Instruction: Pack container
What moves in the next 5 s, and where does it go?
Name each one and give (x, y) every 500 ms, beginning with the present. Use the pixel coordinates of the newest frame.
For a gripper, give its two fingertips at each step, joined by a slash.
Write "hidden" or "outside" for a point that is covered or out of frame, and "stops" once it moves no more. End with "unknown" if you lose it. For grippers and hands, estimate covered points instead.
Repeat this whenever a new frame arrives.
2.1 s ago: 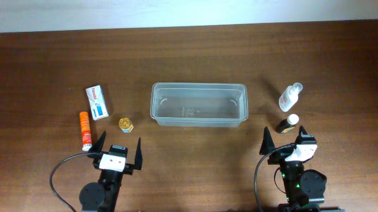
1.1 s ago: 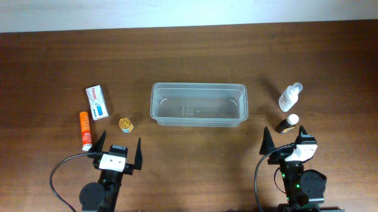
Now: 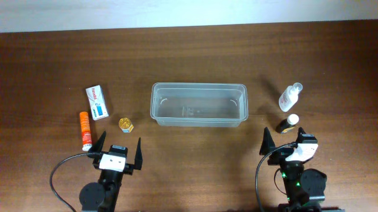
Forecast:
white spray bottle: (290, 97) (290, 97) (290, 97) (290, 97) (290, 97) (290, 97) (290, 97) (287, 97) (292, 90) (271, 82) (239, 87)
robot's right gripper: (267, 129)/(296, 129) (278, 104)/(310, 107) (295, 79)/(331, 83) (282, 87)/(311, 89) (276, 95)/(302, 98) (283, 93)/(307, 97) (283, 92)/(298, 93) (283, 92)/(288, 92) (287, 86)/(293, 86) (263, 70)/(270, 69) (226, 81)/(233, 79)

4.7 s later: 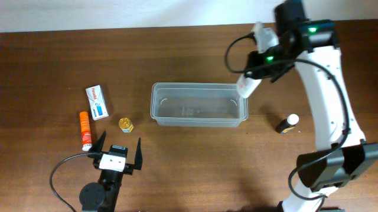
white spray bottle: (251, 82) (231, 90) (225, 100) (231, 101) (235, 100) (237, 100) stops
robot's right gripper: (242, 75)/(248, 74) (224, 81)/(231, 79) (221, 92)/(227, 92) (226, 95)/(232, 96) (228, 91)/(235, 91) (229, 93)/(241, 94) (224, 89)/(241, 89) (236, 75)/(263, 76) (262, 91)/(295, 95) (276, 103)/(303, 118) (276, 109)/(299, 128)

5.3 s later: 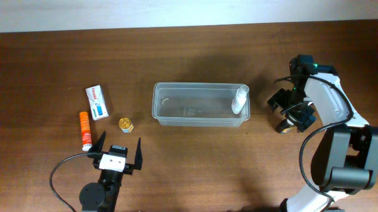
dark bottle with white cap: (287, 124) (287, 123) (285, 121) (281, 110) (274, 94) (252, 87) (225, 96) (223, 104) (226, 108) hidden hidden
robot's right gripper: (274, 111)/(296, 129) (277, 121)/(288, 130) (278, 116)/(288, 122) (280, 120)/(286, 123) (281, 97)/(288, 100) (244, 81)/(251, 81) (216, 96)/(223, 94) (218, 103)/(225, 102) (223, 112)/(229, 112) (226, 112)/(233, 111) (227, 113)/(233, 113)

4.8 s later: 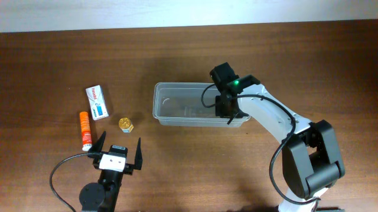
robot's right gripper: (226, 112)/(233, 112) (225, 113)/(236, 113) (228, 111)/(240, 111) (227, 88)/(242, 88) (199, 91)/(214, 88) (181, 105)/(195, 100) (179, 114)/(192, 109) (179, 117)/(191, 112) (179, 121)/(191, 116) (178, 125)/(190, 120) (177, 127)/(189, 122)

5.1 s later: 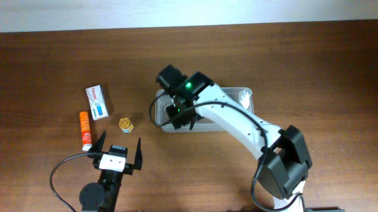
white Panadol box: (97, 102) (97, 102) (97, 102) (97, 102) (97, 102) (97, 102) (97, 102) (97, 102) (97, 102) (101, 94) (107, 80)
robot's left gripper: (107, 133)/(138, 139) (107, 133)/(138, 139) (107, 133)/(138, 139) (104, 129)/(137, 136) (97, 98)/(129, 106) (109, 102)/(133, 104) (94, 97)/(120, 93) (88, 104)/(113, 95) (89, 110)/(113, 101) (94, 107)/(107, 102) (89, 95)/(101, 90)
robot's right gripper: (176, 123)/(189, 118) (223, 64)/(249, 62) (315, 56)/(346, 70) (344, 62)/(374, 81) stops

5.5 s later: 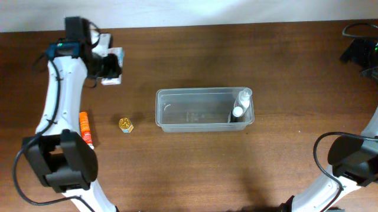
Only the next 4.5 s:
white Panadol box: (113, 66) (156, 78) (186, 95) (203, 108) (197, 118) stops
robot's left gripper: (110, 71)/(122, 71) (165, 88)/(173, 97) (196, 102)/(199, 113) (199, 104)/(203, 116) (195, 103)/(199, 117) (163, 72)/(180, 86) (109, 89)/(130, 89) (109, 104)/(129, 102) (90, 129)/(109, 121) (83, 136)/(101, 126)

